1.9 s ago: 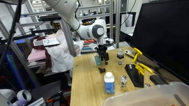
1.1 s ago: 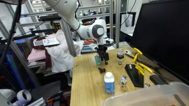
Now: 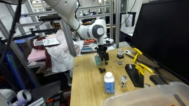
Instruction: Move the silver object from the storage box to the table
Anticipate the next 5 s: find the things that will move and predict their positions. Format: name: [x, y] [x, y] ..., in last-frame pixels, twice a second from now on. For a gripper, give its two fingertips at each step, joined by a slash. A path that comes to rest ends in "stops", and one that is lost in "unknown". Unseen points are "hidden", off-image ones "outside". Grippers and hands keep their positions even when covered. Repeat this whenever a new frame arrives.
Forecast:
gripper: [105, 62]/[100, 59] [105, 62]/[101, 59] [112, 58]/[108, 55] [110, 56]/[109, 52] [110, 56]/[109, 53] [112, 54]/[112, 51] [120, 55]/[124, 50] [121, 57]/[126, 52] [126, 59]/[134, 53] [140, 69]/[154, 63] [140, 69]/[154, 63]

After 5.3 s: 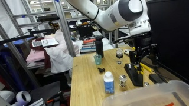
gripper: [140, 69]/[154, 63] [153, 77]/[174, 71] [168, 98]/outside [171, 104]/outside outside outside outside outside outside outside outside

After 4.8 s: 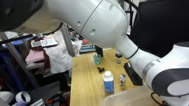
gripper: outside outside outside outside outside outside outside outside outside [162, 81]/[165, 81] [147, 71]/[148, 71]

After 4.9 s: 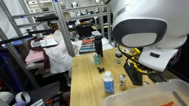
silver bolt with black knob: hidden hidden hidden [117, 59] [110, 65] [110, 65] [110, 67] [114, 69] [113, 72] [113, 73] [114, 74]
gripper: [148, 71]/[150, 71] [144, 71]/[146, 71] [134, 64]/[135, 64] [117, 58]/[118, 57] [108, 66]/[108, 65] [108, 66]/[108, 66] [108, 68]/[109, 68] [112, 70]/[113, 69] [112, 73]/[112, 73] [111, 74]/[112, 73] [113, 74]/[114, 73]

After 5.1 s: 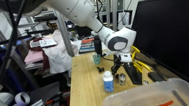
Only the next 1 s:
gripper: [113, 74]/[115, 72] [113, 74]/[117, 70] [110, 68]/[115, 63]

